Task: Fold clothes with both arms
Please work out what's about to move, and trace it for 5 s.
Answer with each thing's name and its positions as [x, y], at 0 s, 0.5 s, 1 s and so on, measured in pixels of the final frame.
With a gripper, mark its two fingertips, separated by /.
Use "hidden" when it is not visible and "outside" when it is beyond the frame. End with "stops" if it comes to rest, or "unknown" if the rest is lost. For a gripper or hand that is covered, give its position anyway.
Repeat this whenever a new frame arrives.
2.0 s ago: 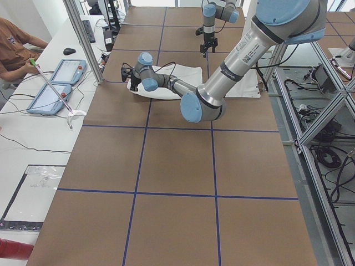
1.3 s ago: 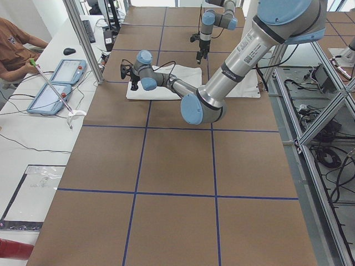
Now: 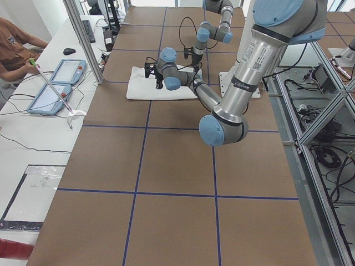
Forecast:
robot's left gripper: [157, 88]/[156, 79] [158, 87]/[157, 78] [162, 86]/[162, 77] [166, 86]/[165, 77] [172, 88]/[171, 79] [175, 87]/[174, 78] [176, 87]/[175, 78] [176, 87]/[175, 78] [176, 87]/[175, 78] [176, 86]/[175, 77] [177, 84]/[176, 75]
robot's right gripper: [194, 74]/[192, 66] [193, 67]/[191, 59] [192, 64]/[193, 57] [183, 69]/[183, 62] [170, 73]/[170, 65] [165, 67]/[164, 59] [166, 64]/[165, 56] [171, 72]/[170, 64] [173, 75]/[172, 66] [170, 71]/[168, 62] [170, 62]/[169, 53]

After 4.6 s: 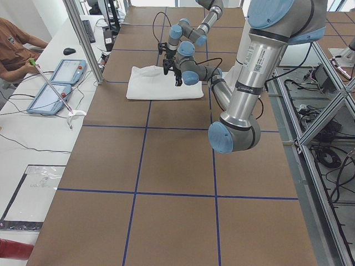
robot's left gripper: [176, 85]/[175, 76] [177, 84]/[176, 75] [177, 84]/[176, 74] [177, 84]/[177, 75] [177, 84]/[177, 74] [178, 83]/[177, 74] [178, 83]/[177, 74] [178, 83]/[177, 74] [178, 81]/[178, 72] [180, 79]/[179, 69] [185, 80]/[184, 71]
robot's right gripper: [169, 67]/[167, 59] [170, 61]/[169, 53] [168, 64]/[168, 56] [158, 72]/[158, 63] [151, 72]/[151, 62] [147, 64]/[147, 56] [151, 58]/[152, 51] [165, 56]/[169, 51] [174, 60]/[180, 56] [187, 64]/[195, 62] [195, 68]/[203, 66]

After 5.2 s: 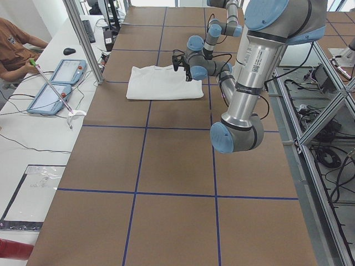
robot's left gripper: [187, 81]/[185, 71] [188, 81]/[186, 71] [189, 81]/[187, 71] [189, 81]/[187, 71] [191, 81]/[188, 71] [205, 88]/[202, 80] [206, 95]/[202, 88] [204, 98]/[201, 92] [203, 98]/[200, 92] [202, 96]/[201, 94] [203, 88]/[203, 87]
robot's right gripper: [197, 69]/[205, 67] [198, 70]/[203, 68] [195, 70]/[200, 68] [194, 71]/[199, 69] [196, 69]/[197, 69] [196, 68]/[197, 68] [197, 67]/[197, 67] stops

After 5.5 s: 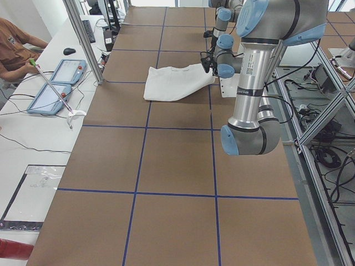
white cloth garment: [177, 82] [174, 83] [171, 83] [169, 83] [166, 83] stops
robot's left gripper: [213, 75]/[213, 75] [200, 68]/[200, 67] [171, 77]/[171, 77] [158, 83]/[158, 82] [150, 92]/[149, 87] [143, 98]/[142, 91] [140, 107]/[143, 99] [130, 133]/[136, 125] [117, 166]/[127, 157] [111, 180]/[124, 165] [117, 184]/[127, 166]
robot's right gripper: [211, 62]/[211, 62] [199, 54]/[200, 54] [173, 54]/[174, 54] [158, 59]/[158, 59] [149, 62]/[153, 60] [142, 56]/[149, 51] [146, 41]/[150, 37] [152, 21]/[154, 17] [162, 12]/[162, 9] [165, 8]/[166, 4] [167, 9]/[167, 5]

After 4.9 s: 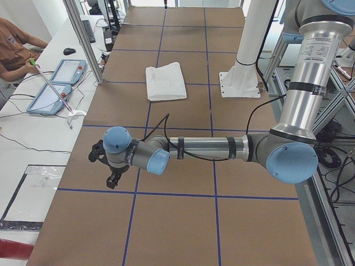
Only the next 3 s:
robot's left gripper: [116, 184]/[126, 166] [116, 180]/[127, 163] [121, 181]/[132, 163] [121, 182]/[132, 165] [122, 186]/[133, 169] [124, 187]/[134, 170] [123, 185]/[134, 167]

